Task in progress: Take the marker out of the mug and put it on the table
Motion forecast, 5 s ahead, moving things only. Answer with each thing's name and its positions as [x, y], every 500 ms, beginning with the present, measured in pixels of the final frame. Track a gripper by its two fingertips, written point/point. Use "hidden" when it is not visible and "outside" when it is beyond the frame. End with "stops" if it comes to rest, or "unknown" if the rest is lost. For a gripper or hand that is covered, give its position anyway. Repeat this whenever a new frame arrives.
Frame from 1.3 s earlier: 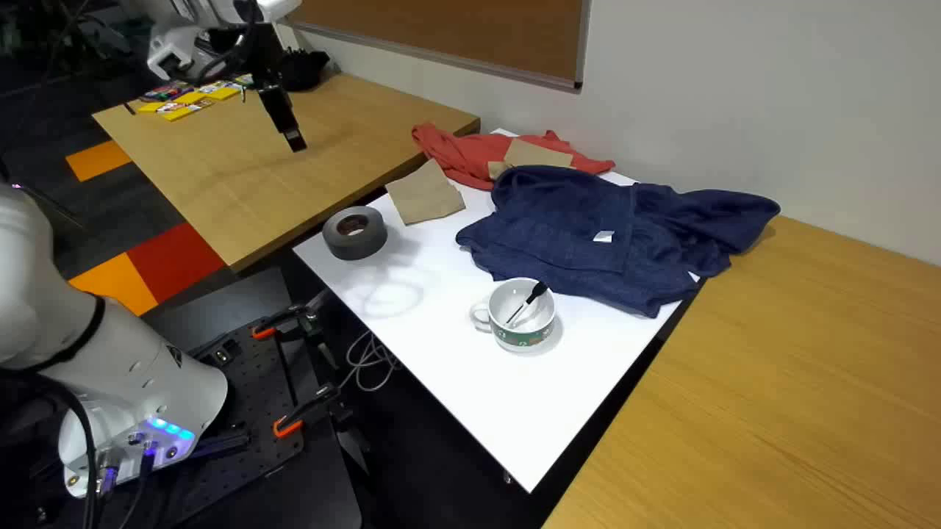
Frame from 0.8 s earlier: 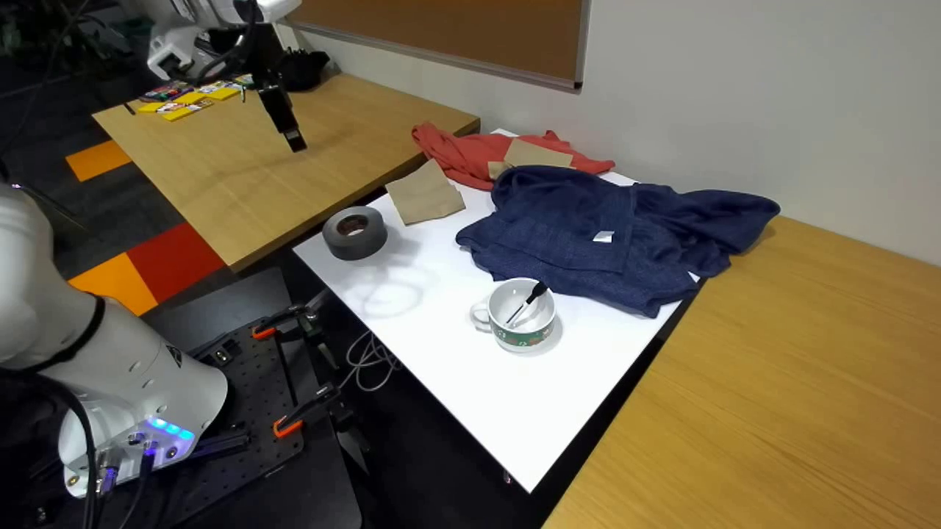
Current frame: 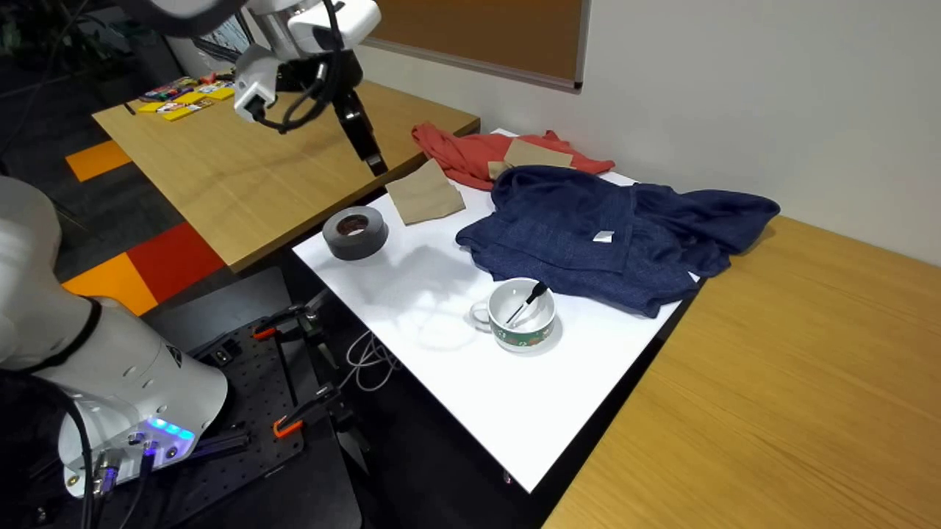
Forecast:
gripper: [382, 170]/[369, 141] [436, 221]/[421, 191] [450, 243]/[435, 212] [466, 248]/[450, 216] [495, 276]/[476, 243] [516, 295]/[498, 262] [519, 302]/[509, 282] [519, 312]/[510, 293] [524, 314]/[515, 296] [532, 318]/[523, 302] [535, 314]/[532, 310]

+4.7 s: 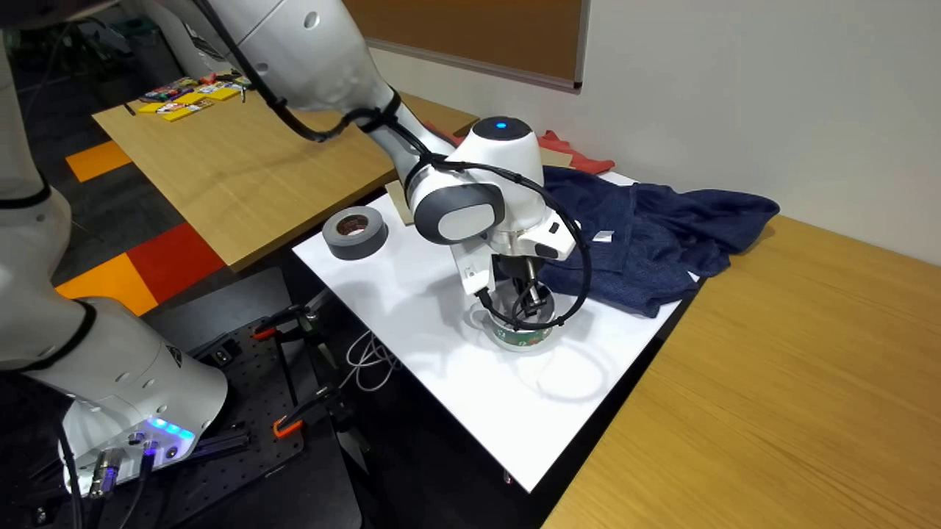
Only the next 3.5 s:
black and white marker: [526, 303] [532, 298] [510, 260] [469, 226] [450, 243] [431, 262] [426, 280] [424, 287]
gripper: [532, 316]/[528, 307] [539, 310]/[537, 306] [534, 272]/[532, 267] [490, 228]/[488, 224] [456, 242]/[453, 238] [439, 262]/[436, 259] [434, 280]/[427, 275] [442, 281]/[423, 263]

